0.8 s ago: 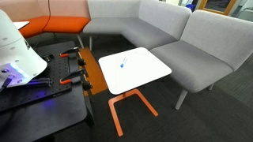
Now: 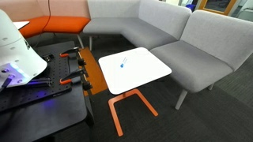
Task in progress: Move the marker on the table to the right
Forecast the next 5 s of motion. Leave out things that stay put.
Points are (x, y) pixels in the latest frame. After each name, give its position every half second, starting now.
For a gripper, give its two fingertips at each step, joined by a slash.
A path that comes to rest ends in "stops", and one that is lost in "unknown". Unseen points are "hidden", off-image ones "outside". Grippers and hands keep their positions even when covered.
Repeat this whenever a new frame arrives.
gripper: outside outside (109, 13)/(97, 10) (107, 20)/(96, 16) (107, 23)/(95, 20) (111, 44)/(100, 40) (119, 54)/(108, 50) (123, 60)/(112, 56) (129, 59)/(118, 56) (130, 60)/(123, 58) (129, 57)/(126, 56)

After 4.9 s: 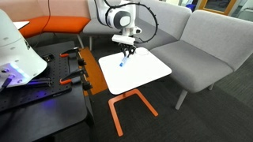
blue and white marker: (124, 61) (122, 55) (129, 48) (136, 41) (145, 36) (142, 42) (141, 42) (142, 39) (144, 41) (144, 45) (144, 50)
gripper: (129, 57)/(126, 57) (127, 52)/(124, 52) (131, 42)/(128, 42) (146, 34)/(143, 34) (155, 28)/(152, 28) (148, 37)/(147, 37) (150, 34)/(148, 34) (150, 30)/(149, 30) (152, 32)/(150, 32) (155, 38)/(153, 38) (153, 42)/(152, 42)

